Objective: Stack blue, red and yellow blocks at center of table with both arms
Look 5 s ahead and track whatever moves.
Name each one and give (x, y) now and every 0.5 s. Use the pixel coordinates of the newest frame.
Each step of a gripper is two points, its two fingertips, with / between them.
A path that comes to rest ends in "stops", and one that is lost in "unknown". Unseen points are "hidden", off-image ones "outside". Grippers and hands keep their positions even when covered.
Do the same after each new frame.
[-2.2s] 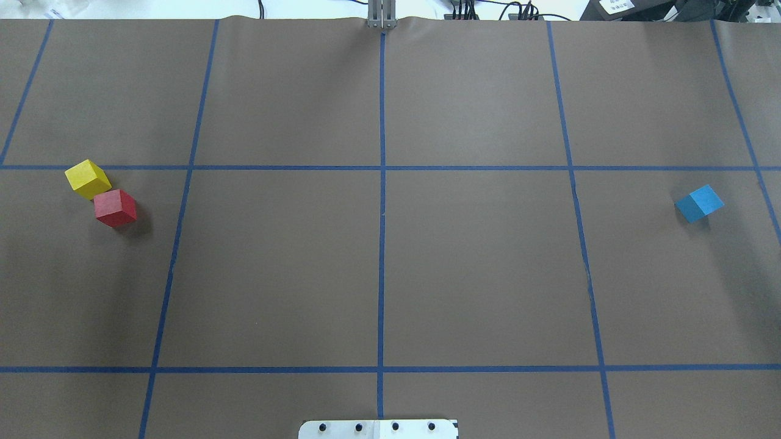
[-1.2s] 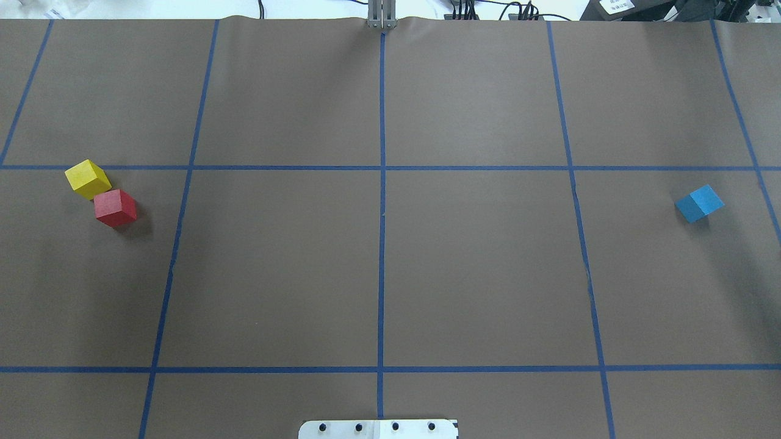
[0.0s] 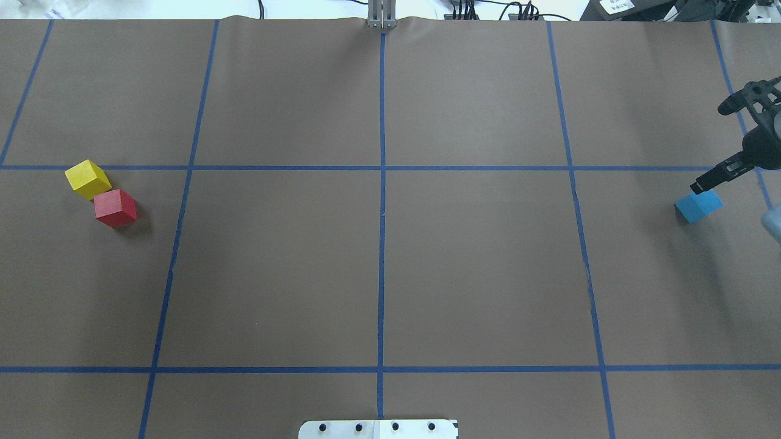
blue block: (699, 204) (699, 204) (696, 200) (693, 196) (661, 143) (615, 115) (512, 148) (400, 188) (384, 192) (378, 199) (379, 202)
robot's right gripper: (695, 189)/(729, 172) (686, 203)/(719, 186) (688, 211)/(715, 197) (686, 209)/(704, 200) (653, 151)/(671, 145) (537, 119)/(561, 114) (413, 156)/(438, 154) (387, 192)/(411, 189) (369, 196)/(393, 194) (367, 200)/(391, 199) (368, 205)/(395, 203)

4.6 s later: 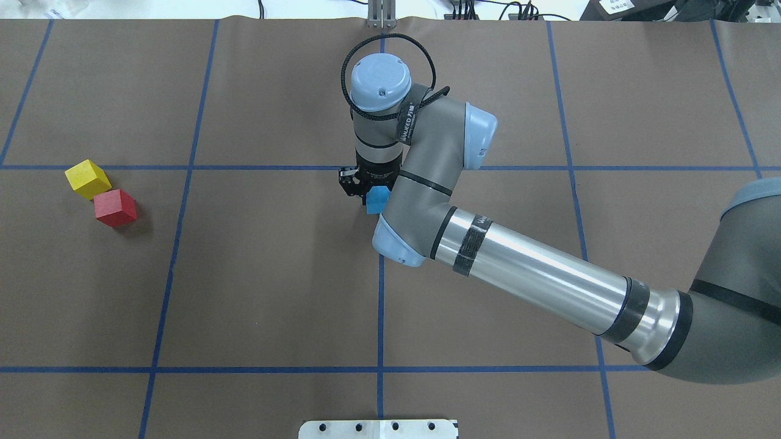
red block: (115, 209) (115, 209) (115, 209) (115, 209) (115, 209) (115, 209) (115, 209) (115, 209) (117, 208) (127, 203) (220, 181)
robot's left gripper: outside outside outside outside (32, 147)/(84, 139) (64, 182)/(112, 172) (78, 202)/(126, 193) (87, 215)/(133, 208) (101, 215)/(133, 210) (118, 209)/(146, 205) (209, 178)/(238, 174)
robot's right gripper: (367, 201)/(392, 200) (366, 204)/(397, 203) (362, 191)/(405, 190) (418, 150)/(463, 151) (509, 128)/(552, 124) (571, 114)/(613, 107) (580, 112)/(622, 106) (580, 112)/(622, 106) (581, 112)/(623, 106) (587, 108)/(630, 102) (609, 103)/(653, 99)

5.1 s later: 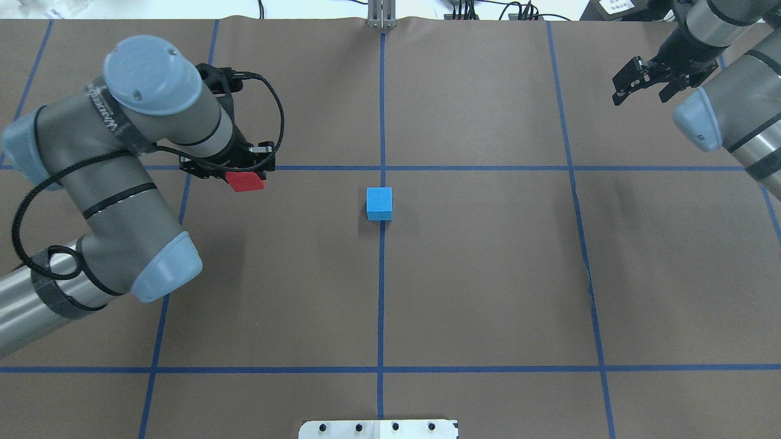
red block: (244, 176) (323, 180) (353, 188) (372, 191) stops
robot's left gripper: (232, 179)/(262, 176) (316, 184)/(345, 182) (345, 194)/(373, 193) (361, 196)/(389, 195) (365, 195)/(392, 196) (364, 195)/(392, 196) (357, 192)/(403, 194) (335, 170)/(384, 171) (186, 130)/(237, 131) (68, 140)/(122, 133) (59, 148)/(106, 132)
robot's right gripper: (616, 102)/(659, 99) (636, 104)/(679, 102) stops

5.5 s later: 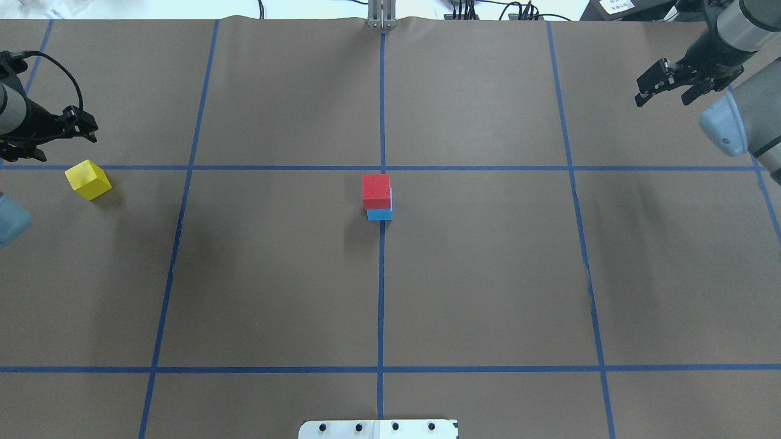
yellow block: (88, 179) (88, 179) (88, 179) (88, 179) (86, 180) (104, 167) (166, 146) (277, 147) (356, 161) (376, 177) (376, 181)
robot's left gripper: (46, 156)/(93, 140) (53, 167)/(100, 151) (59, 180)/(105, 165) (58, 186)/(103, 172) (72, 184)/(103, 175) (86, 172)/(112, 164) (142, 143)/(172, 139) (265, 151)/(296, 150) (353, 159)/(383, 159) (363, 176)/(391, 177) (362, 180)/(390, 182)

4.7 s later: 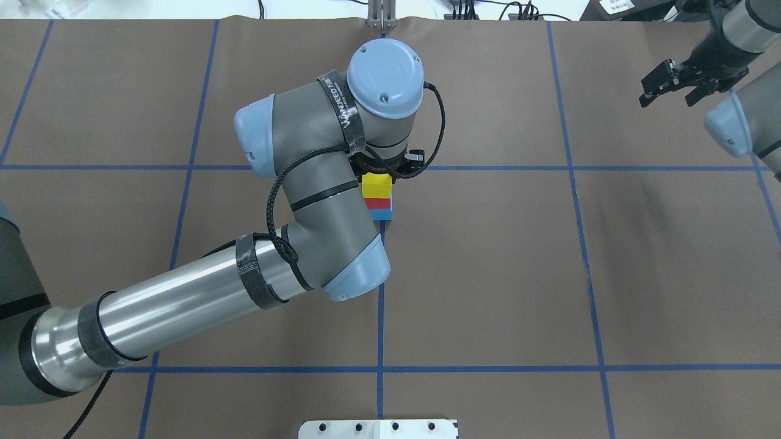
robot's left gripper: (363, 178)/(391, 180) (363, 181)/(391, 182) (361, 186)/(395, 185) (354, 181)/(403, 181) (306, 139)/(360, 137) (102, 121)/(160, 126) outside outside outside outside outside
robot's right gripper: (643, 104)/(686, 102) (643, 103)/(686, 102) (643, 103)/(686, 101) (645, 101)/(688, 99) (650, 97)/(693, 95) (691, 84)/(738, 82) (766, 86)/outside outside outside outside outside

